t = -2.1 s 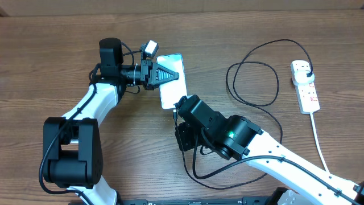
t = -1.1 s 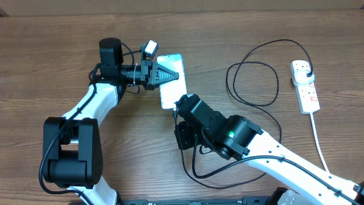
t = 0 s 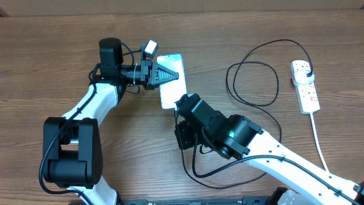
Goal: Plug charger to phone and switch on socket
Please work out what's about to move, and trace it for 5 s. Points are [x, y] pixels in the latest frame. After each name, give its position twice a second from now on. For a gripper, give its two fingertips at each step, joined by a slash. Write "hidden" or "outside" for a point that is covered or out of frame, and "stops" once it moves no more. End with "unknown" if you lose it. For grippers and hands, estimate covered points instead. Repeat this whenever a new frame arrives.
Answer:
robot's right gripper: [179, 132]/[179, 132] [177, 132]/[177, 132] [177, 131]/[177, 131] [178, 125]/[178, 125] [174, 117]/[187, 115] [166, 120]/[188, 119] [169, 118]/[192, 118] [173, 117]/[187, 118] [175, 122]/[185, 121] [179, 127]/[186, 127] [177, 122]/[177, 122]

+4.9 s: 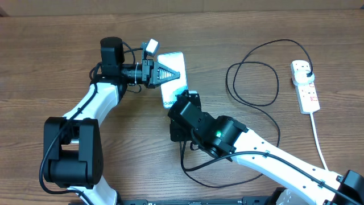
blue-screen smartphone: [173, 80] [173, 79] [181, 80] [202, 82] [201, 86] [188, 93] [182, 101] stops
black charger cable plug: [177, 111] [177, 110] [185, 110] [205, 110] [202, 114] [188, 120] [181, 125] stops
robot's left gripper: [179, 75]/[179, 75] [180, 75]/[180, 75] [185, 77]/[185, 77] [219, 81]/[219, 81] [202, 82]/[202, 82] [189, 91]/[189, 91] [186, 99]/[189, 98] [180, 101]/[191, 99] [167, 98]/[188, 96] [147, 97]/[171, 99] [128, 74]/[159, 77]
robot's right gripper: [176, 124]/[176, 124] [177, 118]/[177, 118] [170, 115]/[194, 111] [187, 106]/[218, 105] [201, 106]/[233, 108] [206, 112]/[239, 116] [208, 112]/[240, 117] [203, 110]/[234, 118] [201, 109]/[232, 119] [202, 108]/[232, 119] [226, 114]/[255, 133]

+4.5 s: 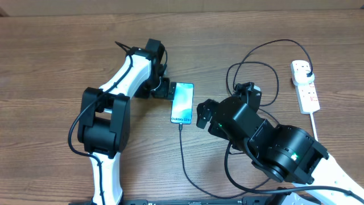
robot's left gripper: [147, 97]/[171, 99] [128, 74]/[159, 77] [88, 100]/[127, 103] [77, 109]/[117, 110] [38, 148]/[85, 143] outside/[82, 198] outside stops
robot's right gripper: [202, 108]/[232, 119] [226, 114]/[255, 133] [252, 109]/[275, 135] [249, 115]/[269, 141] [256, 120]/[272, 144] [272, 123]/[279, 135] [312, 131]/[313, 132] [323, 118]/[323, 118] [323, 95]/[323, 95] [318, 87]/[318, 87] [313, 83]/[313, 83]

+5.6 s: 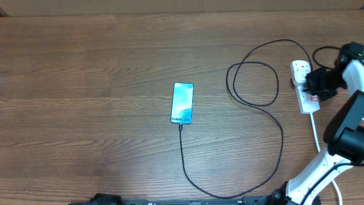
robot's right gripper: [305, 91]/[305, 91] [323, 83]/[323, 83] [319, 103]/[333, 121] [316, 106]/[339, 136] [309, 86]/[337, 107] [282, 99]/[309, 98] [267, 115]/[294, 105] [270, 111]/[296, 106] [268, 110]/[294, 109] [267, 113]/[293, 115] [267, 113]/[293, 115]

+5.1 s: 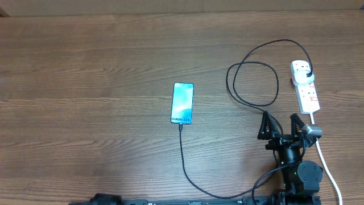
robot's left gripper: outside outside [46, 185]/[87, 174] [81, 129]/[114, 124] [88, 121]/[119, 118] stops

